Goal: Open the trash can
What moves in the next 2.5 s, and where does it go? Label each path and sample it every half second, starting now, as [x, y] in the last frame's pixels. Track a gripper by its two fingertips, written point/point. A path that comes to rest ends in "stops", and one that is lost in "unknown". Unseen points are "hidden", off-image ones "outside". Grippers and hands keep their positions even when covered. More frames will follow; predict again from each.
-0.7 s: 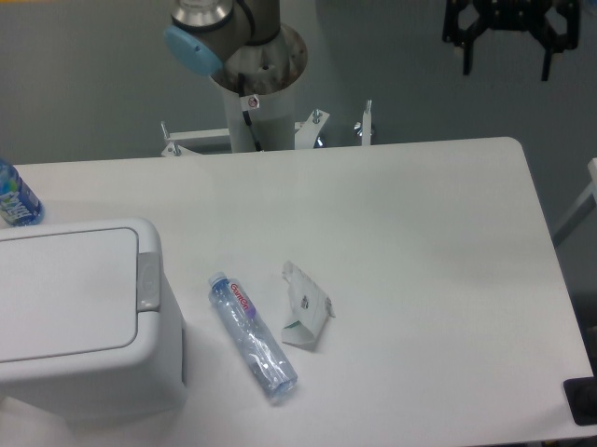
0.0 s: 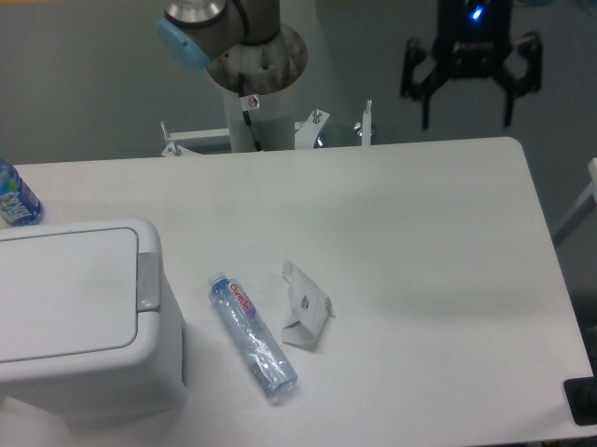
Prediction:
gripper: [505, 117]/[430, 118] [385, 225]/[311, 231] [275, 284]/[198, 284] [239, 291]/[163, 288] [231, 295]/[156, 292] [227, 296]/[153, 293]

